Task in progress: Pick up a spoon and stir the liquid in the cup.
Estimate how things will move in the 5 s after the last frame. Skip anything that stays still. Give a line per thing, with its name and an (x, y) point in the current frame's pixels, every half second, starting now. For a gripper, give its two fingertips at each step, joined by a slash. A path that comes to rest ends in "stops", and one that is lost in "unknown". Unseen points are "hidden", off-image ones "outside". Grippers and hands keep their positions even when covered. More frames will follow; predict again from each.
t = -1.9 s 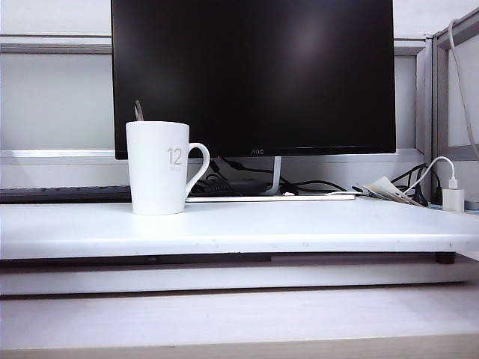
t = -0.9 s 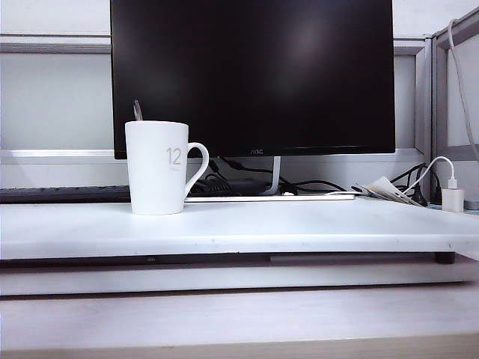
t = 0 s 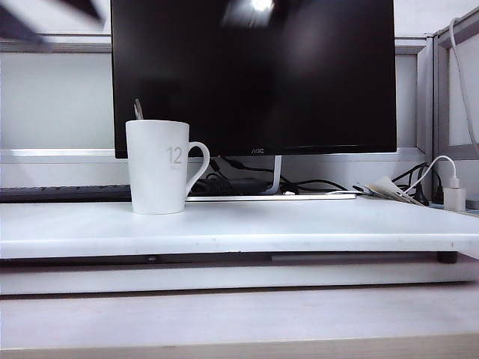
metal spoon: (150, 156) (150, 156) (150, 156) (149, 156) (156, 101) (150, 115) (152, 130) (164, 137) (161, 152) (159, 152) (148, 137)
robot's left gripper: (60, 43)/(108, 19) (55, 136)/(106, 131) (56, 142)/(107, 138) (50, 147)/(102, 144) (58, 135)/(109, 131) (68, 127)/(117, 121) (68, 126)/(117, 120) (68, 126)/(117, 120) (68, 126)/(117, 120) (67, 127)/(117, 121) (66, 131)/(115, 125)
robot's right gripper: outside/(227, 4) (107, 97)/(150, 115) (107, 106)/(139, 116) (126, 108)/(127, 109) (145, 36)/(147, 38) (148, 65)/(150, 66) (145, 97)/(146, 98) (138, 62)/(140, 63) (157, 99)/(159, 100) (138, 84)/(140, 85) (154, 88)/(155, 89)

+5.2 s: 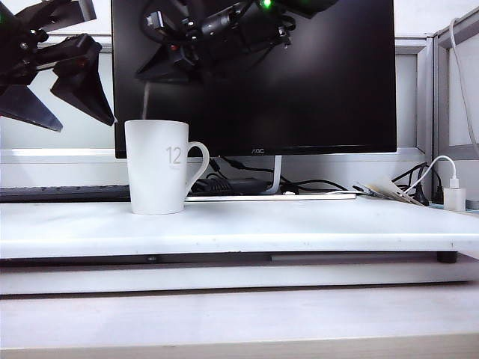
metal spoon: (143, 130) (157, 146) (152, 137) (162, 148) (154, 137) (168, 146) (163, 147) (162, 152) (146, 157) stops
robot's left gripper: (66, 131)/(115, 125) (66, 131)/(115, 125) (65, 132)/(115, 126) (65, 132)/(115, 126) (65, 132)/(115, 126) (65, 132)/(115, 126) (65, 132)/(115, 126) (67, 128)/(116, 122) outside outside outside
robot's right gripper: (137, 77)/(138, 78) (156, 102)/(157, 103) (140, 94)/(142, 95) (160, 94)/(162, 95) (146, 98)/(148, 99) (153, 79)/(155, 80) (156, 104)/(158, 105) (141, 86)/(175, 98) outside outside outside

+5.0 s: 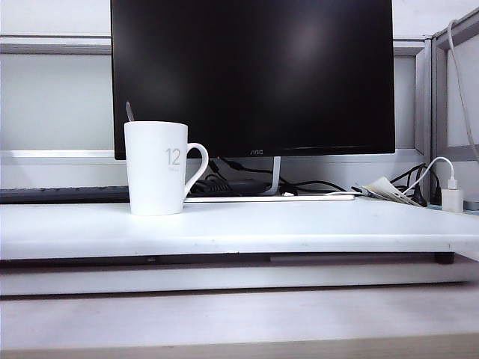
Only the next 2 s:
robot's right gripper: outside (435, 173)/(467, 182) outside outside outside

